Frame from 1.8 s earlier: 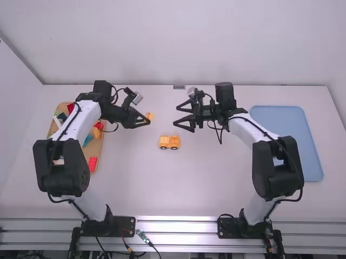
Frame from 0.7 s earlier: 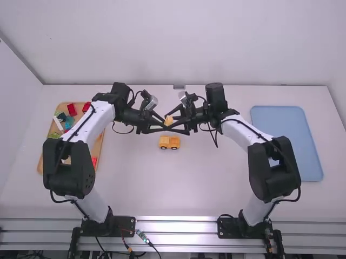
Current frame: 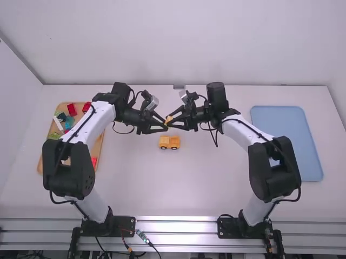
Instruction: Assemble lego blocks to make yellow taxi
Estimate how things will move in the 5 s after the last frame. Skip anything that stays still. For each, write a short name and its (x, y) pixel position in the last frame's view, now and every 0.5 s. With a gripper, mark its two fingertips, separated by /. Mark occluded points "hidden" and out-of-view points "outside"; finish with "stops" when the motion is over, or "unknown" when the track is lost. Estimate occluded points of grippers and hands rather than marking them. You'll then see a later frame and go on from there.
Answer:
yellow lego brick: (168, 122) (168, 123) (181, 117) (199, 130) (208, 140) (209, 143) (206, 145) stops
robot's left gripper: (167, 124)/(167, 128) (166, 118)/(167, 134) (159, 116)/(165, 130) (147, 112)/(159, 125) (143, 114)/(156, 126) (142, 115)/(155, 127) (142, 116)/(155, 128) (142, 116)/(155, 128) (141, 116)/(155, 128) (139, 114)/(153, 126) (146, 113)/(155, 130)
robot's right gripper: (167, 124)/(167, 119) (168, 123)/(167, 119) (180, 115)/(182, 113) (196, 130)/(201, 129) (206, 141)/(212, 141) (206, 143)/(212, 143) (201, 142)/(207, 142) (201, 144)/(207, 143) (199, 141)/(209, 141) (197, 139)/(217, 138) (190, 128)/(210, 123)

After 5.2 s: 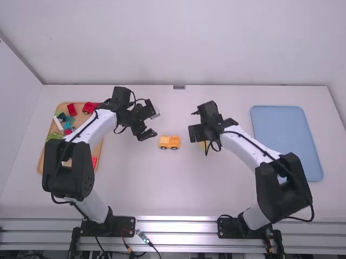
robot's left gripper: (149, 116)/(156, 134) (155, 117)/(160, 136) (154, 117)/(160, 136) (154, 117)/(160, 136) (154, 117)/(160, 136) (155, 122)/(159, 141) stops
robot's right gripper: (192, 133)/(213, 129) (199, 145)/(219, 144) (198, 148)/(218, 146) (196, 144)/(215, 144) (197, 144)/(213, 144) (197, 142)/(214, 143) (192, 144)/(207, 143) (200, 143)/(208, 143) (198, 142)/(204, 141) (196, 147)/(200, 143) (197, 147)/(199, 142)

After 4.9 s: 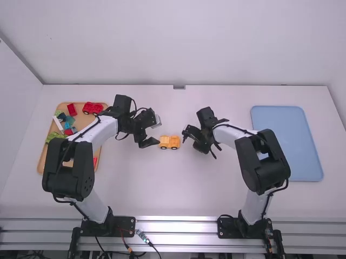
robot's left gripper: (155, 123)/(159, 142) (155, 126)/(158, 145) (155, 126)/(158, 146) (156, 126)/(158, 146) (159, 126)/(162, 146) (164, 125)/(164, 145) stops
robot's right gripper: (197, 148)/(199, 142) (196, 146)/(197, 140) (197, 148)/(197, 139) (198, 154)/(199, 135) (199, 148)/(199, 127) (194, 151)/(196, 131) (198, 154)/(202, 134) (198, 153)/(200, 134) (194, 154)/(196, 135) (194, 151)/(196, 132) (195, 150)/(196, 137)

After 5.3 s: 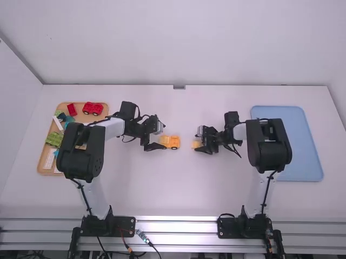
yellow lego brick: (197, 145) (197, 144) (197, 144) (197, 144) (196, 143) (193, 141) (188, 140) (181, 139) (177, 134) (176, 137) (174, 137)
robot's left gripper: (165, 127)/(165, 146) (165, 127)/(165, 146) (165, 127)/(165, 146) (165, 127)/(165, 146) (165, 128)/(165, 147) (164, 129)/(165, 148) (166, 133)/(166, 149) stops
robot's right gripper: (195, 149)/(195, 136) (195, 148)/(196, 140) (195, 149)/(196, 139) (195, 148)/(196, 139) (195, 146)/(196, 141) (191, 144)/(191, 139) (186, 143)/(186, 138) (180, 141)/(180, 136) (176, 137)/(176, 131) (175, 139)/(176, 134) (172, 140)/(172, 135)

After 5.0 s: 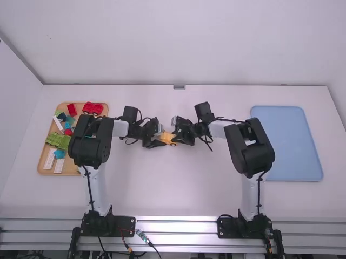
robot's right gripper: (172, 140)/(172, 135) (172, 139)/(173, 134) (173, 139)/(173, 134) (173, 140)/(174, 134) (173, 142)/(174, 132) (174, 148)/(176, 130) (176, 143)/(177, 125) (179, 132)/(179, 132) (179, 136)/(179, 136) stops

